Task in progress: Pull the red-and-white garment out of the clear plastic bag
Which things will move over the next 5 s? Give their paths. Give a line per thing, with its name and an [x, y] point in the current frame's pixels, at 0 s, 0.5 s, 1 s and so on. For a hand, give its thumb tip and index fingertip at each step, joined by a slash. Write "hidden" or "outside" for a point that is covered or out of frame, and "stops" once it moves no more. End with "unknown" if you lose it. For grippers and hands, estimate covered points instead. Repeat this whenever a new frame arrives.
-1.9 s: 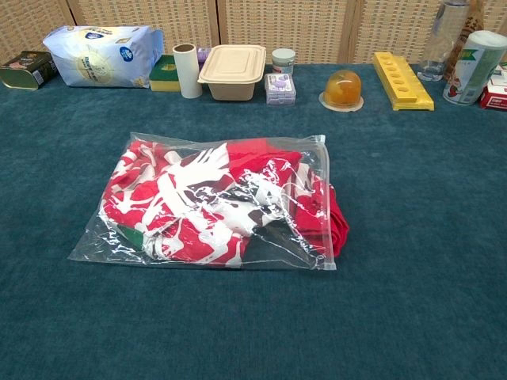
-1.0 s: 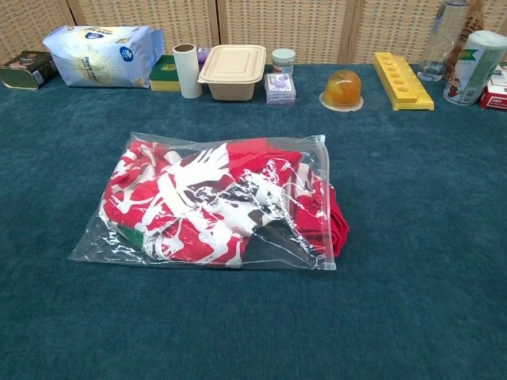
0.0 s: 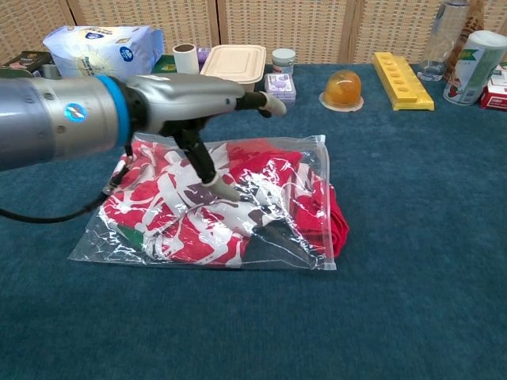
clear plastic bag: [215, 203] [214, 203] [213, 201] [238, 198] [285, 123] [320, 126] [342, 120] [347, 131] [347, 140] [347, 141] [348, 144]
red-and-white garment: [220, 200] [220, 200] [224, 199] [247, 192] [293, 115] [329, 118] [351, 111] [354, 122] [352, 129] stops
left robot hand: [238, 198]/[284, 112] [252, 209]/[284, 132] [263, 202]/[283, 144] [288, 183]/[299, 138] [309, 99]/[318, 40] [342, 104]/[355, 37] [363, 97]/[375, 28] [371, 108]/[382, 41] [376, 114]/[388, 48] stops
right robot hand: outside outside outside outside outside outside [505, 107]/[474, 38] [504, 116]/[445, 26] [483, 123]/[419, 36] [480, 119]/[416, 52] [475, 114]/[417, 70]

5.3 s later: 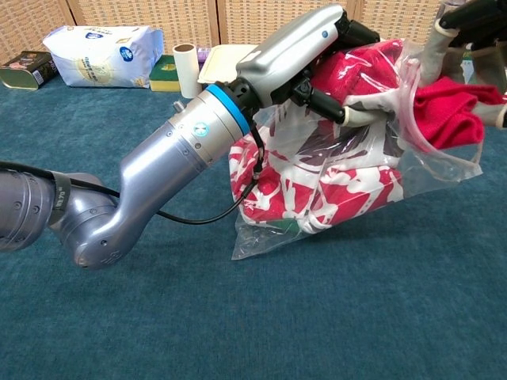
clear plastic bag: [349, 146] [353, 146] [344, 155] [344, 172] [348, 179] [349, 181] [350, 179] [348, 177] [335, 177] [298, 174] [171, 146]
red-and-white garment: [352, 133] [349, 135] [341, 148] [340, 169] [343, 175] [343, 177] [345, 176] [347, 174] [341, 173] [319, 167] [278, 157]
left robot hand: [382, 117]/[393, 52] [382, 119]/[392, 51] [363, 130]/[388, 38] [302, 153]/[343, 57] [220, 158]/[252, 114] [220, 161]/[240, 132] [235, 164]/[249, 141] [242, 163]/[254, 142] [229, 153]/[240, 135] [188, 131]/[196, 118] [59, 103]/[66, 93]
right robot hand: [471, 112]/[421, 82] [464, 97]/[424, 62] [467, 105]/[430, 71] [474, 120]/[441, 88] [487, 131]/[454, 101] [490, 133]/[458, 103] [492, 132]/[461, 103] [497, 132]/[465, 104] [503, 130]/[472, 101] [505, 118]/[484, 89] outside

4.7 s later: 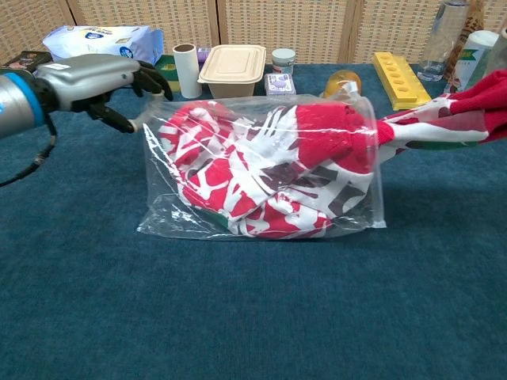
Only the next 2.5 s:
clear plastic bag: [261, 168] [111, 131] [70, 119] [102, 143] [109, 149] [111, 150]
red-and-white garment: [298, 161] [265, 154] [295, 151] [306, 169] [308, 173] [309, 174]
left robot hand: [147, 118]/[156, 105] [0, 93]/[6, 85] outside [5, 156]/[29, 70] outside outside

